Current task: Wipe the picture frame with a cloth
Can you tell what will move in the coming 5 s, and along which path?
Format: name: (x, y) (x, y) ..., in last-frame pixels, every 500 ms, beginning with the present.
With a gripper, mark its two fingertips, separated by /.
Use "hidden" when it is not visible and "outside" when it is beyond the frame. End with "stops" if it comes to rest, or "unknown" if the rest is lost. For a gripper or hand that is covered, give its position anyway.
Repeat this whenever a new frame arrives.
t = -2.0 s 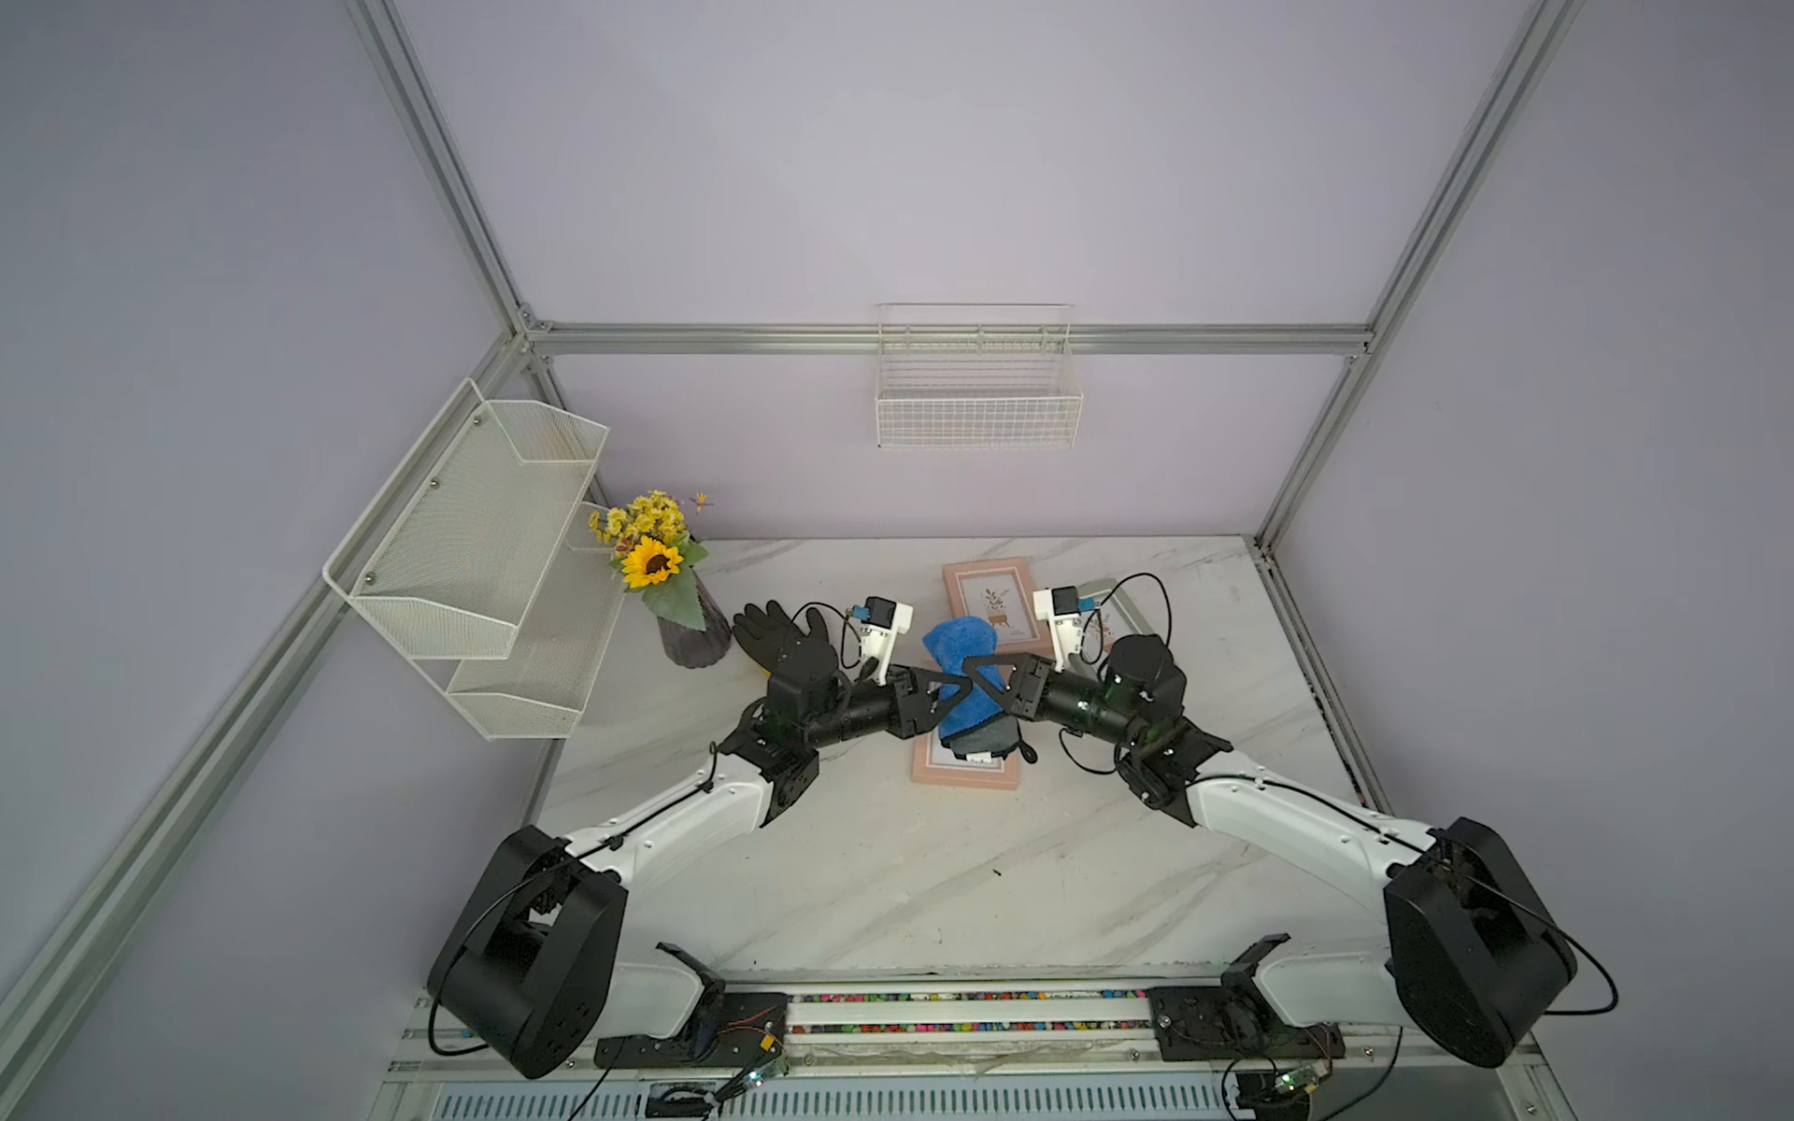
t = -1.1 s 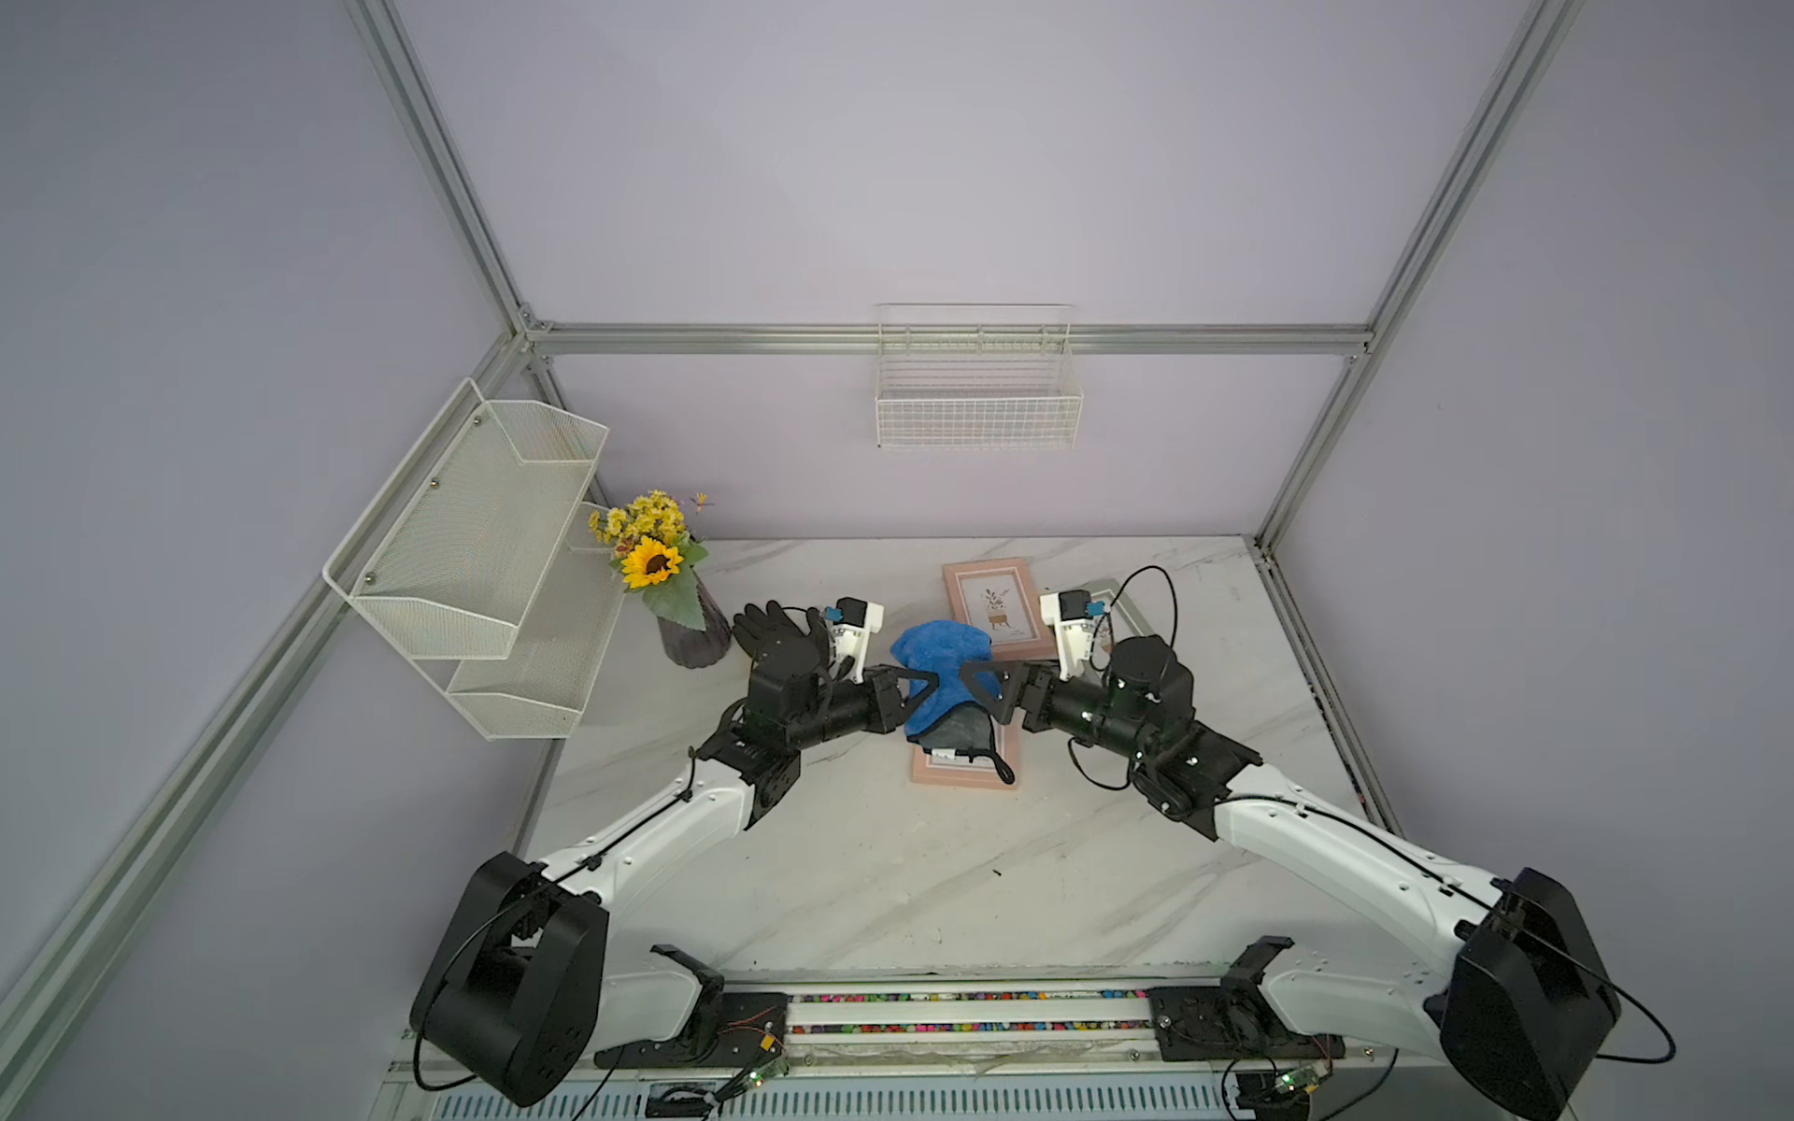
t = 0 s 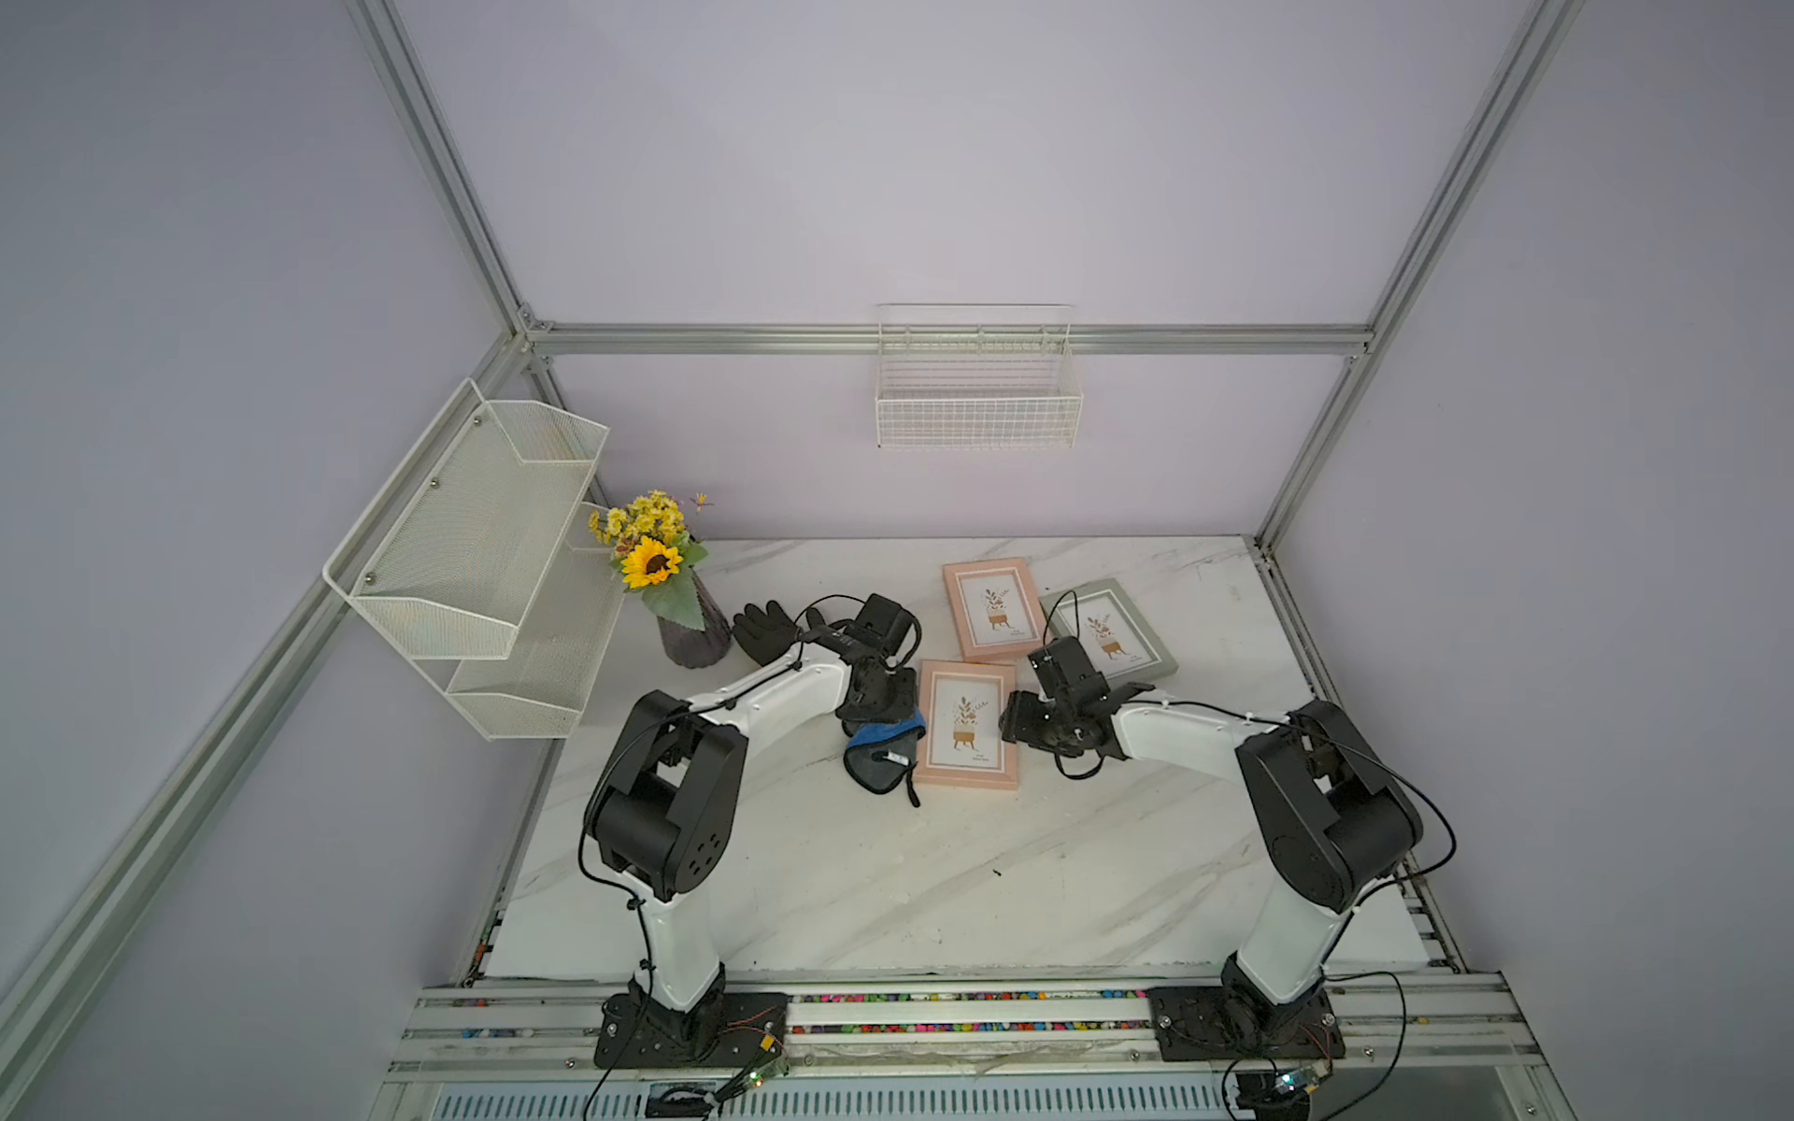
blue and grey cloth: (880, 745) (894, 729) (900, 731) (906, 740) (908, 741) (908, 736) (909, 718) (915, 738) (927, 792) (945, 790) (962, 787)
robot's left gripper: (891, 708)/(895, 708) (915, 693)/(919, 693) (923, 705)/(926, 705) (927, 737)/(931, 738) (927, 688)/(931, 688) (925, 739)/(929, 740) (925, 675)/(929, 675) (925, 725)/(929, 726) (962, 759)/(966, 760) (981, 757)/(985, 757) (948, 744)/(952, 744)
robot's right gripper: (997, 724)/(1035, 734) (991, 714)/(1014, 719) stops

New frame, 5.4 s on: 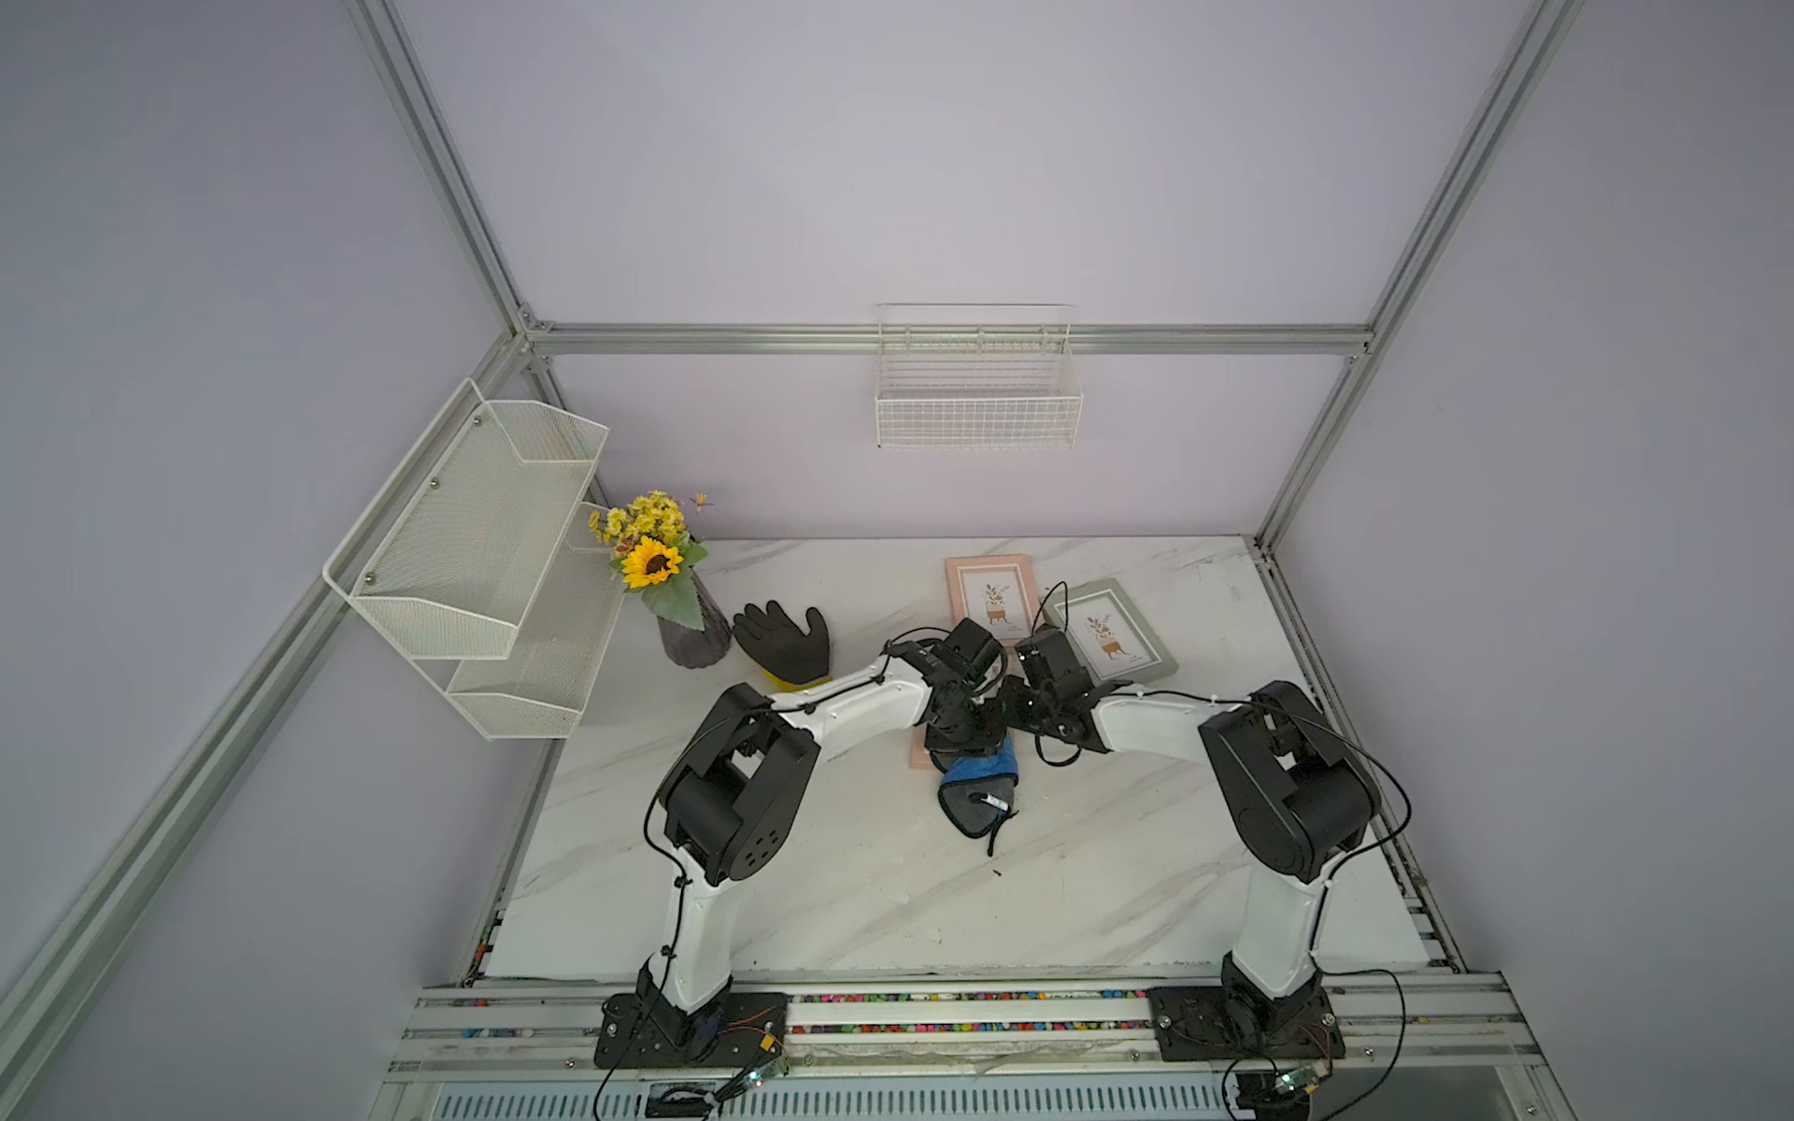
blue and grey cloth: (975, 785) (972, 776) (941, 764) (900, 754) (907, 755) (915, 756) (918, 757) (908, 754) (858, 729) (914, 726) (933, 723)
robot's left gripper: (988, 750)/(992, 750) (919, 738)/(923, 737) (972, 743)/(976, 743) (912, 739)/(916, 738) (927, 740)/(931, 739) (935, 742)/(939, 742) (917, 739)/(920, 739) (936, 745)/(939, 745) (832, 691)/(836, 691) (941, 705)/(944, 706) (960, 713)/(964, 713)

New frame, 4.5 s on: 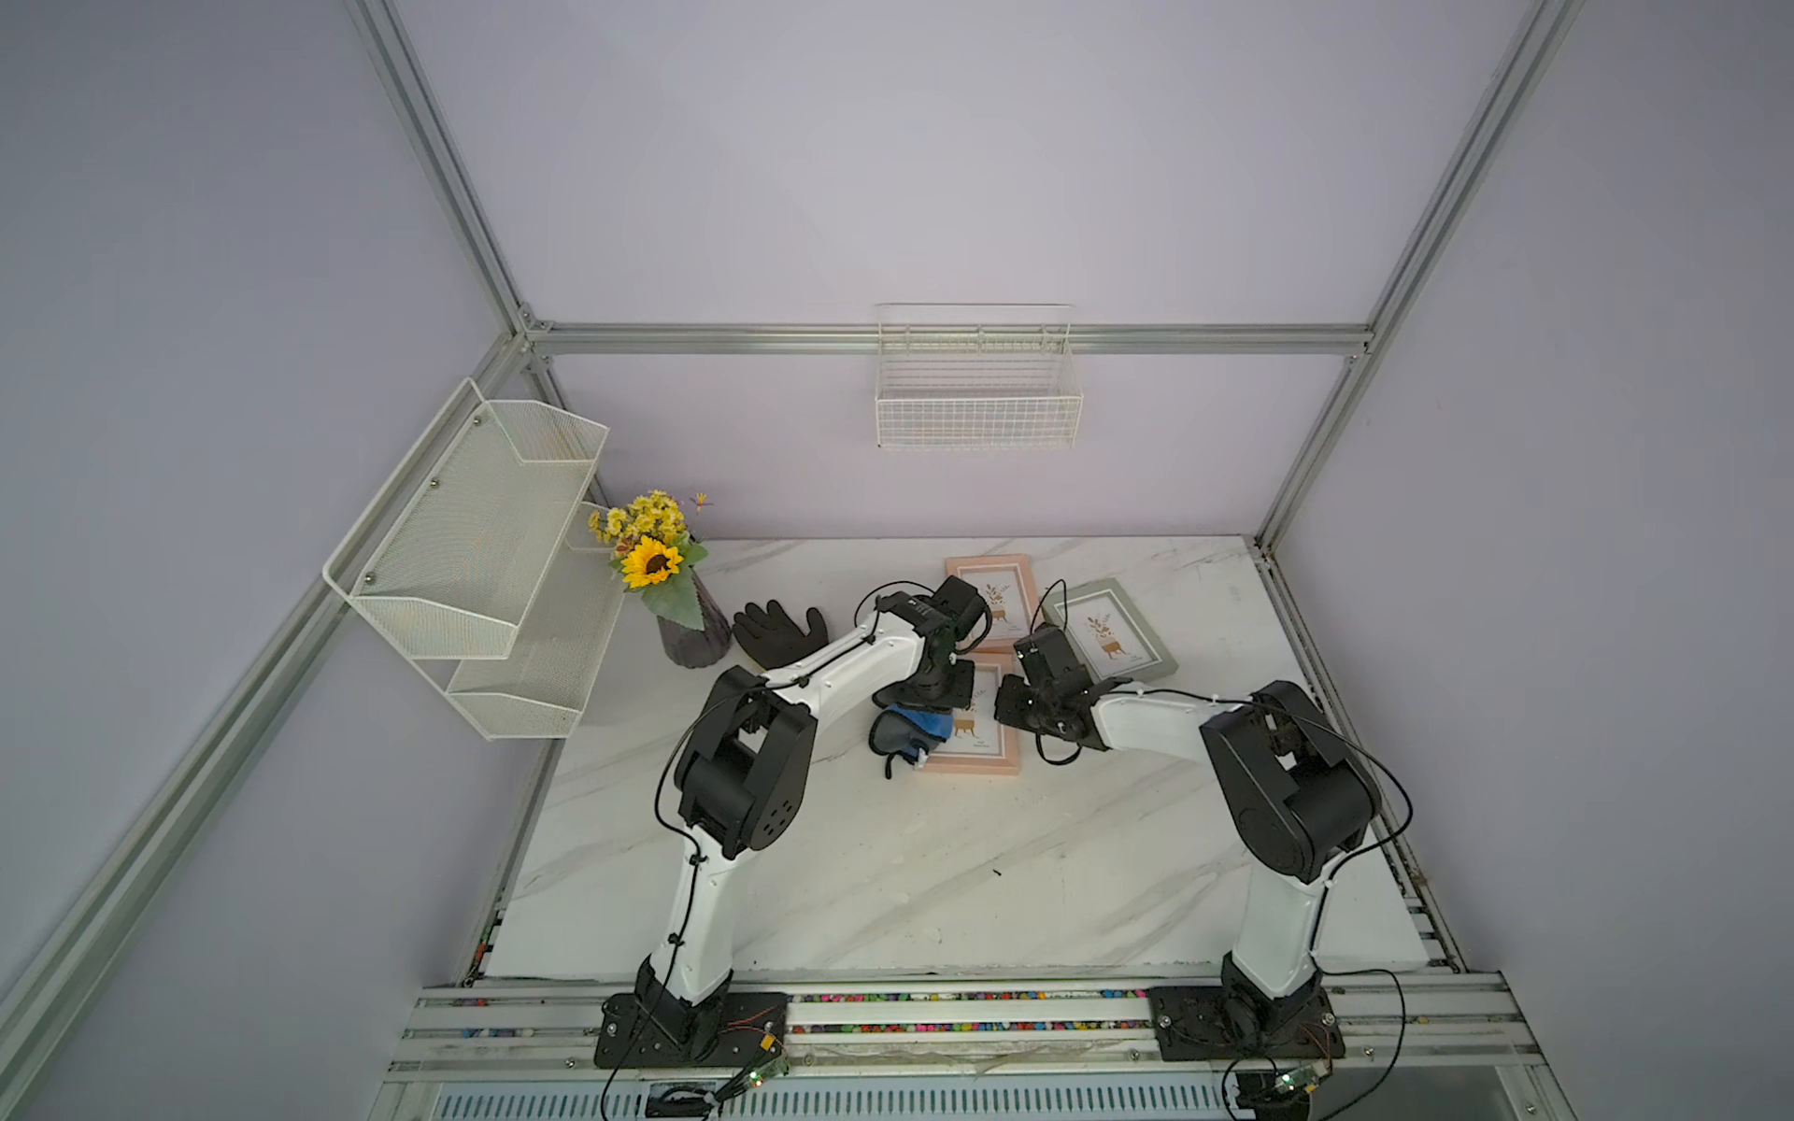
blue and grey cloth: (914, 726) (933, 723) (933, 745) (935, 740) (936, 748) (906, 748) (939, 762) (903, 754) (793, 726) (844, 757) (901, 752)
robot's left gripper: (941, 705)/(944, 706) (960, 713)/(964, 713) (964, 733)/(968, 733) (947, 704)/(950, 704) (970, 736)/(974, 736) (921, 728)/(925, 729) (966, 749)/(970, 749) (917, 719)/(921, 719) (798, 685)/(802, 684) (853, 721)/(856, 721) (932, 731)/(936, 731)

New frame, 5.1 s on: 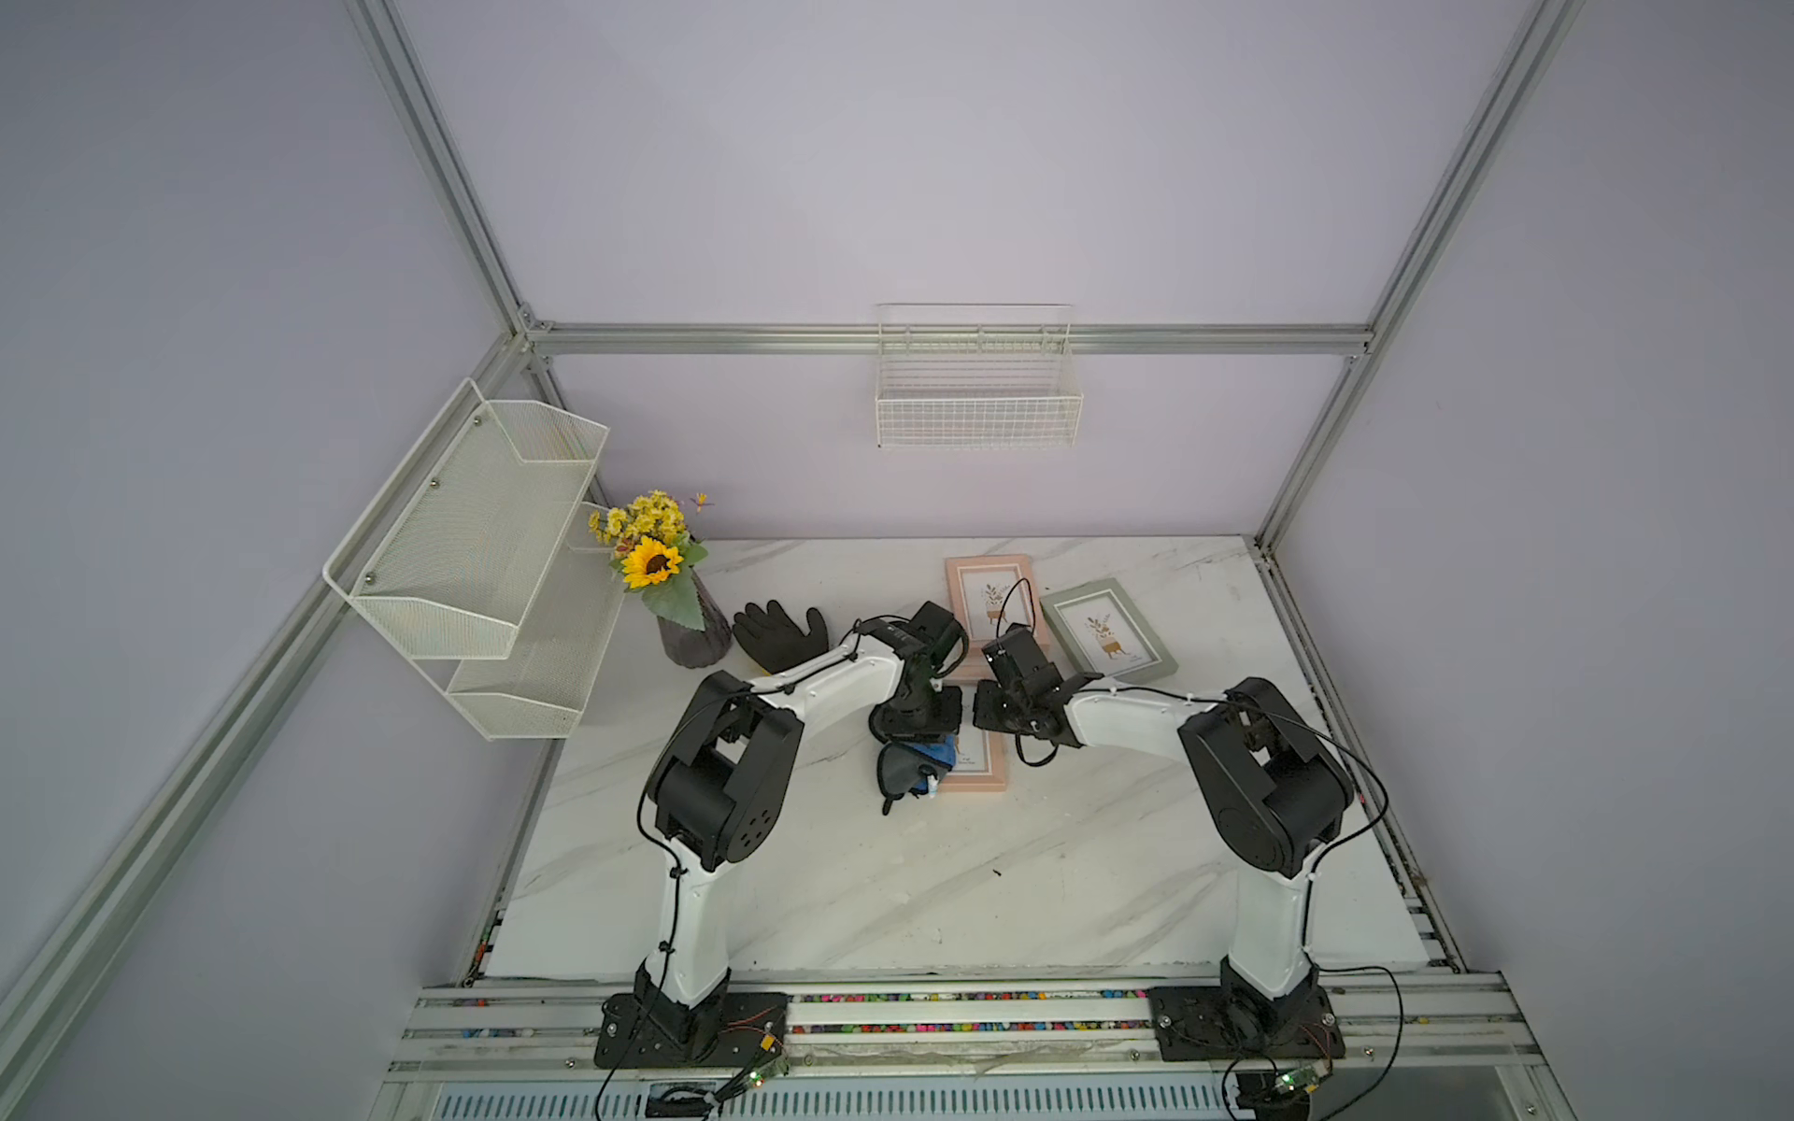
blue and grey cloth: (917, 751) (925, 768) (941, 764) (887, 750) (940, 765) (869, 684) (916, 711) (927, 744) (927, 745) (918, 738) (941, 739)
robot's left gripper: (940, 741)/(943, 740) (952, 761)/(956, 761) (961, 748)/(964, 748) (890, 740)/(894, 739) (952, 748)/(956, 748) (875, 641)/(878, 641) (930, 687)/(933, 687) (940, 743)/(943, 743) (956, 737)/(960, 738) (918, 735)/(922, 735) (952, 738)/(955, 737)

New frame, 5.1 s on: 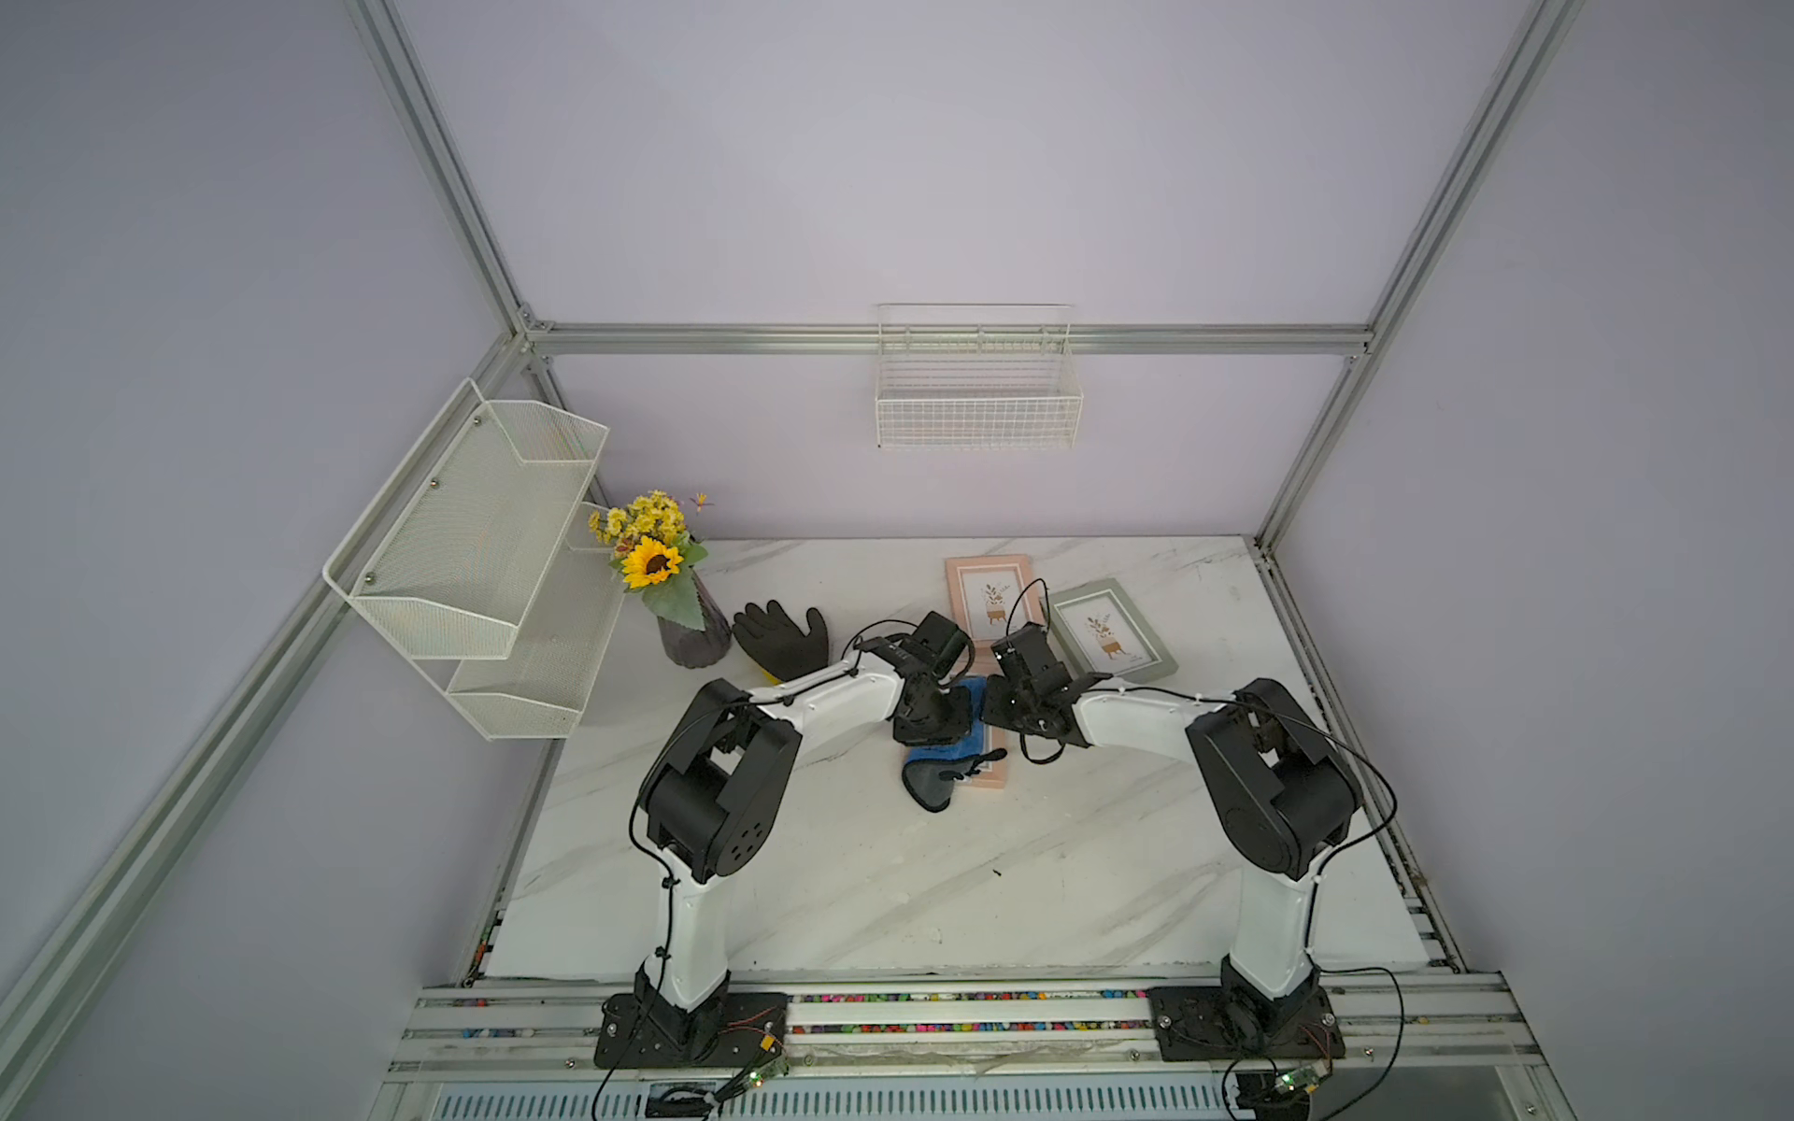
blue and grey cloth: (945, 740) (939, 701) (939, 740) (942, 704) (942, 746) (947, 727) (954, 751) (910, 744) (954, 764) (933, 748) (928, 743)
robot's left gripper: (954, 736)/(958, 736) (941, 695)/(944, 695) (943, 744)/(947, 743) (944, 681)/(947, 681) (949, 744)/(952, 744) (957, 719)/(960, 718) (960, 741)/(963, 740) (923, 734)/(927, 733) (953, 750)/(957, 749) (941, 737)/(944, 737) (925, 732)/(928, 732)

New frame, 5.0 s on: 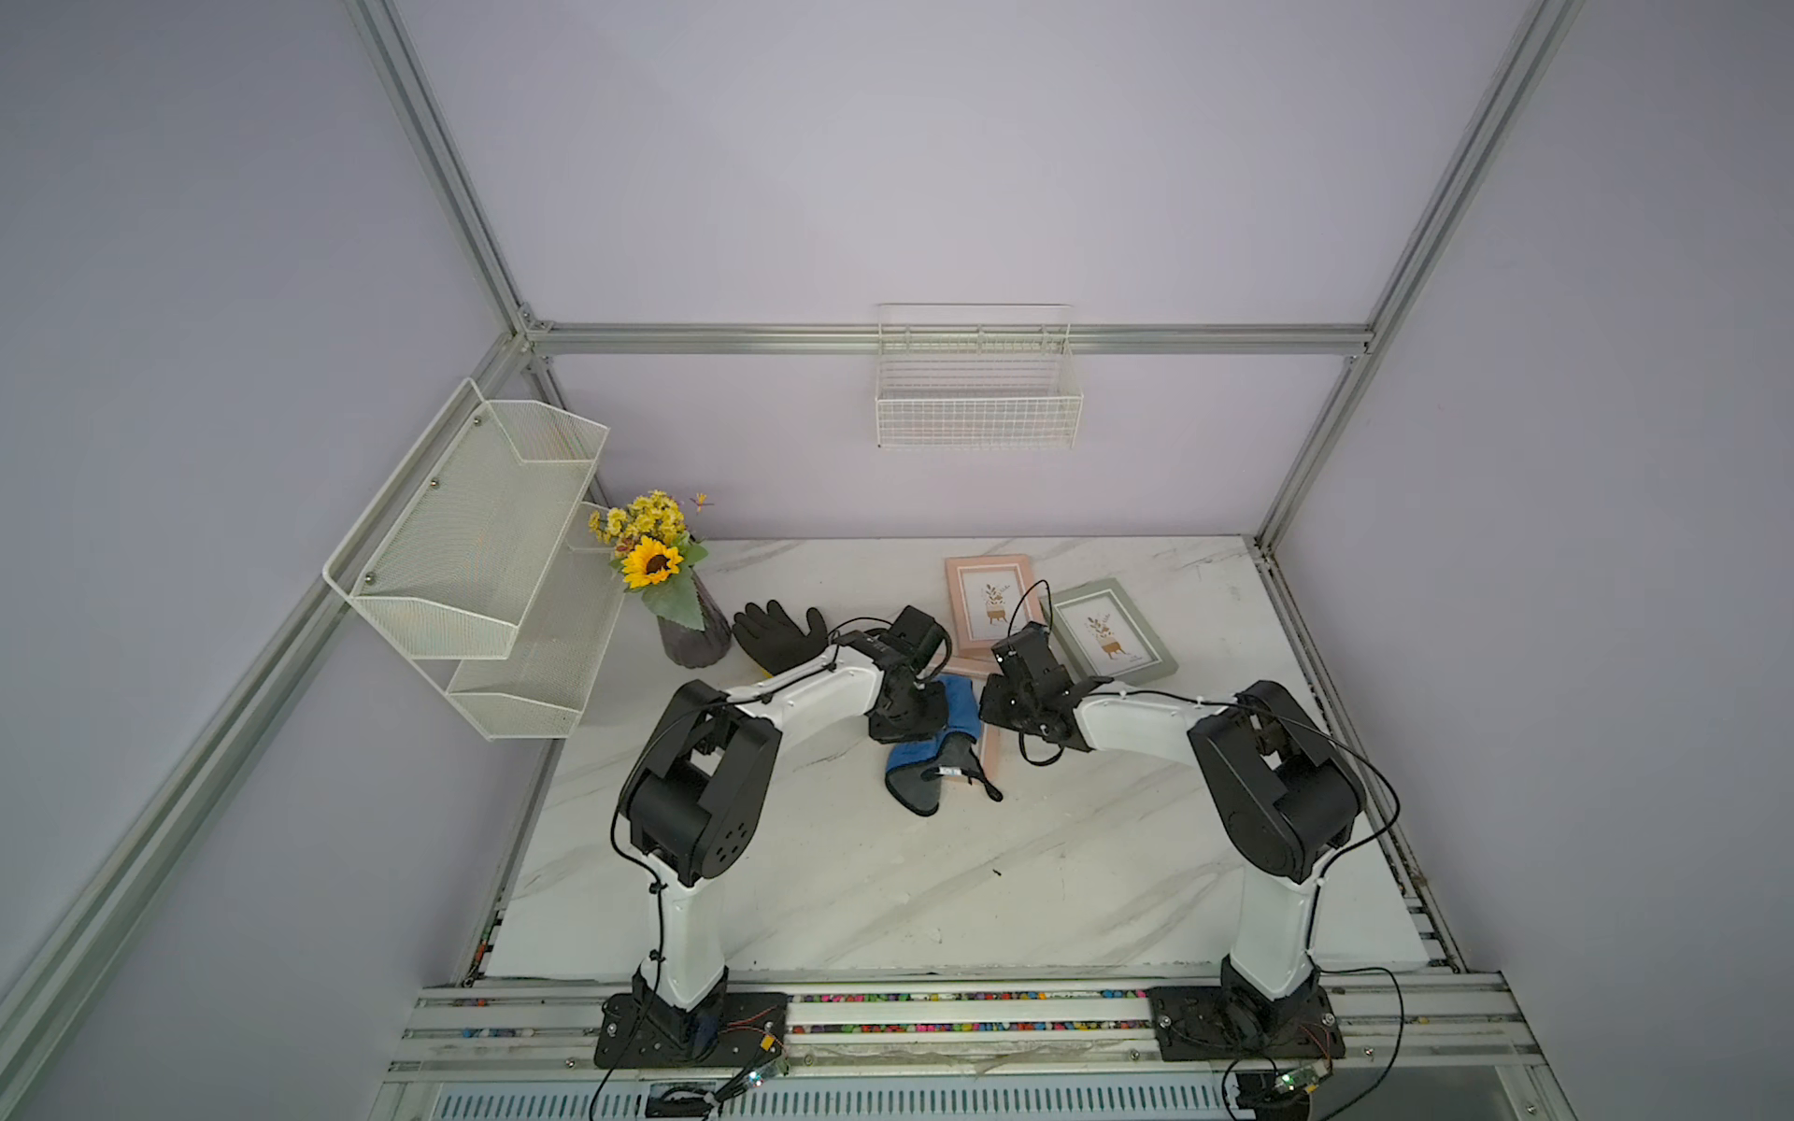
blue and grey cloth: (928, 743) (866, 748) (861, 734) (933, 701) (929, 734) (879, 787) (797, 769) (802, 746) (807, 723) (842, 699) (863, 684)
pink picture frame: (947, 717) (947, 717) (947, 717) (947, 717) (953, 720) (953, 720) (948, 718) (921, 706) (894, 695) (889, 686) (886, 681)
robot's left gripper: (925, 732)/(928, 732) (847, 739)/(851, 738) (859, 699)/(862, 698) (927, 687)/(931, 687) (933, 730)/(937, 730) (863, 789)/(867, 789) (797, 729)/(801, 729) (792, 715)/(796, 714) (801, 715)/(804, 713) (823, 705)/(827, 704) (888, 672)/(891, 672)
robot's right gripper: (986, 701)/(1002, 706) (986, 701)/(1002, 706) (986, 701)/(1002, 706) (986, 701)/(1002, 706) (987, 702)/(1003, 707) (988, 702)/(1004, 707) (987, 702)/(1003, 707) (956, 687)/(971, 691) (911, 656)/(935, 663) (889, 642)/(915, 650) (967, 623)/(1002, 633)

